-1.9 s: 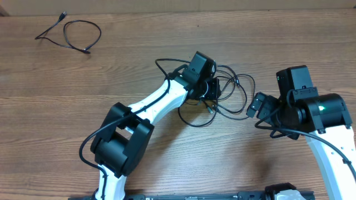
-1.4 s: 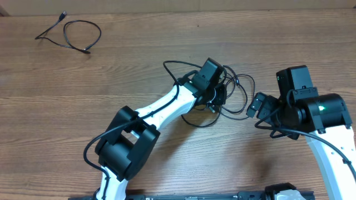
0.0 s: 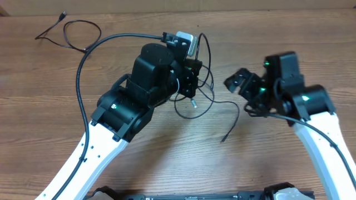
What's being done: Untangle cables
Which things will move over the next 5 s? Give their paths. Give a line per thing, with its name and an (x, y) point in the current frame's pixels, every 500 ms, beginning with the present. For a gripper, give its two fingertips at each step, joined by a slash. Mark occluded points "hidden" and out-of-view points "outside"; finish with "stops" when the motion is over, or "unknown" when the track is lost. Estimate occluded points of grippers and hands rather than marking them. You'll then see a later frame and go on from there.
black cable with silver plugs: (199, 73) (179, 54) (149, 53) (144, 53) (140, 51) (132, 47) (93, 51) (25, 76) (23, 83) (33, 83) (32, 100)
thin black cable: (207, 106) (204, 101) (206, 100) (202, 99) (199, 99) (200, 99) (204, 99) stops
robot's left gripper: (200, 63)/(200, 63) (166, 43)/(166, 43) (125, 38)/(125, 38) (112, 38)/(112, 38) (114, 34)/(115, 34) (107, 28)/(107, 28) (43, 11)/(43, 11) outside outside (3, 65)/(3, 65) (17, 92)/(18, 90)
robot's right gripper: (226, 83)/(247, 100) (200, 89)/(222, 103) (207, 85)/(228, 100) (204, 85)/(223, 101) (180, 82)/(197, 99) (186, 102)/(188, 104) (234, 102)/(234, 102) (247, 100)/(247, 100) (247, 100)/(247, 100) (247, 101)/(247, 101) (247, 104)/(247, 104)

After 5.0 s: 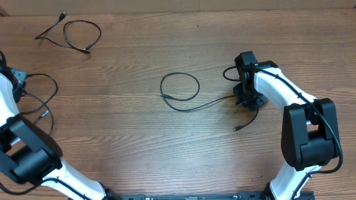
thin black cable: (207, 99) (207, 99) (207, 99) (207, 99) (207, 99) (207, 99) (207, 99) (207, 99) (205, 100) (161, 61) (120, 63)
robot's left gripper: (17, 92)/(18, 90) (22, 106)/(32, 81) (27, 64)/(42, 37) (111, 45)/(139, 35) (180, 68)/(202, 82) (195, 86)/(210, 104) (193, 92)/(204, 106) (194, 96)/(202, 106) (189, 104)/(189, 104) (148, 55)/(148, 55) (96, 50)/(97, 50)
robot's right gripper: (247, 104)/(247, 104) (246, 104)/(250, 109) (237, 94)/(254, 110) (259, 83)/(280, 106) (280, 91)/(300, 119) (280, 91)/(300, 119) (280, 91)/(300, 119) (280, 91)/(300, 119) (280, 89)/(300, 117) stops

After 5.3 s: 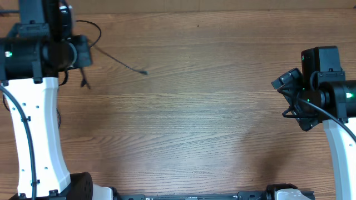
thin black cable: (96, 63) (63, 81) (80, 84) (80, 86) (77, 88) (80, 91) (87, 94) (99, 93) (102, 92) stops
robot's left gripper: (77, 56)/(77, 56) (64, 71)/(64, 71) (76, 74)/(76, 74) (92, 95)/(92, 95) (84, 90)/(84, 90) (72, 90)/(72, 89) (82, 86)/(82, 86) (109, 89)/(112, 89) (102, 79)/(129, 79) (90, 58)/(122, 55) (77, 94)/(113, 91)

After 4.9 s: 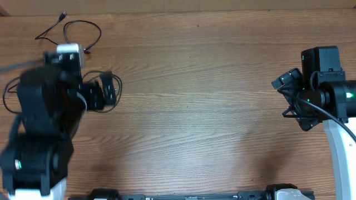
robot's left gripper: (74, 80)/(112, 77) (83, 114)/(117, 111) (87, 114)/(120, 110) (92, 112)/(124, 109) (99, 114)/(128, 110) (103, 118)/(131, 115) (109, 103)/(136, 100) (104, 93)/(134, 91) (93, 100)/(126, 99) (80, 118)/(117, 118) (80, 125)/(117, 125)
robot's right gripper: (280, 87)/(300, 115) (280, 87)/(300, 115) (280, 87)/(300, 115) (280, 87)/(300, 115) (284, 88)/(304, 116) (290, 87)/(308, 117) (295, 90)/(313, 121) (310, 104)/(325, 135) (316, 134)/(327, 160) (306, 164)/(318, 188) (308, 180)/outside

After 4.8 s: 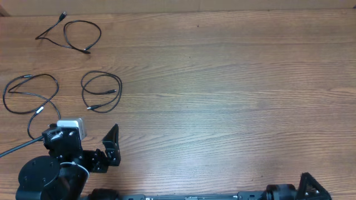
robot's left gripper: (80, 125)/(117, 125) (80, 133)/(117, 133) (74, 146)/(112, 146) (74, 147)/(111, 146) (73, 147)/(111, 146) (74, 147)/(111, 146) (74, 147)/(111, 146) (74, 148)/(111, 146) (77, 159)/(114, 157) (79, 165)/(115, 163) (79, 165)/(115, 163)
robot's right gripper: (306, 176)/(318, 198) (308, 181)/outside (308, 181)/outside (324, 159)/(329, 174) (303, 115)/(309, 130) (290, 107)/(298, 121) (284, 108)/(296, 122) (283, 108)/(296, 122) (284, 108)/(296, 122) (277, 108)/(295, 119) (255, 113)/(284, 111)

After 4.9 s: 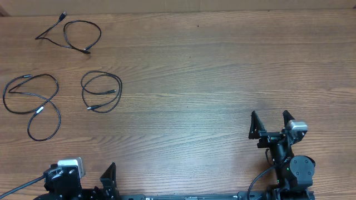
robot's left gripper: (79, 165)/(115, 163) (79, 166)/(115, 163) (79, 166)/(115, 163) (79, 166)/(115, 163) (79, 166)/(115, 163) (79, 166)/(115, 163) (78, 166)/(114, 163) (80, 154)/(115, 154) (94, 117)/(125, 117) (99, 115)/(129, 117) (100, 115)/(130, 119)

